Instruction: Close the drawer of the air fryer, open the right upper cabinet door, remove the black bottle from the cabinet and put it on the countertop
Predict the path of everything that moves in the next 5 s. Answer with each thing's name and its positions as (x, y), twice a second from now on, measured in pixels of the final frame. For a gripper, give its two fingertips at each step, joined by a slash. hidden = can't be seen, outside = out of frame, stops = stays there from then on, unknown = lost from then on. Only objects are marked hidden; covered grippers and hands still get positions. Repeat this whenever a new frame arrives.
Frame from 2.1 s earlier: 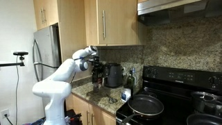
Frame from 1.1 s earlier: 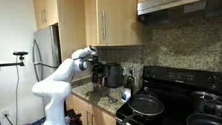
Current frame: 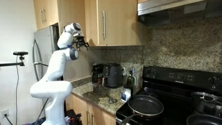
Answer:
gripper: (81, 52)/(88, 50) (82, 50)/(89, 48) (94, 52)/(100, 48) (97, 45)/(102, 40) (91, 29)/(94, 21) (93, 29)/(96, 22) (107, 23)/(110, 15) (100, 31)/(104, 26) (105, 24)/(107, 17) (105, 24)/(107, 18) (101, 20)/(103, 13)

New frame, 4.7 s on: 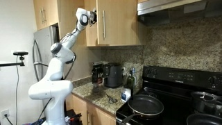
gripper: (105, 25)/(108, 19) (96, 15)/(98, 8) (93, 9)/(93, 2) (99, 6)/(98, 0) (99, 6)/(96, 1) (98, 2)/outside (96, 11)/(95, 6) (97, 15)/(97, 11) (104, 14)/(102, 10) (105, 8)/(101, 4) (105, 6)/(100, 1)

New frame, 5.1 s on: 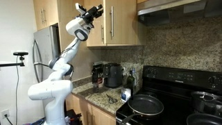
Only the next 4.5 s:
gripper: (104, 9)/(101, 5) (100, 18)/(101, 15) (101, 21)/(102, 18) (99, 26)/(102, 23) (96, 19)/(99, 19) (96, 20)/(100, 20) (94, 16)/(98, 16) (99, 12)/(101, 13) (103, 7)/(103, 11) outside/(98, 5)

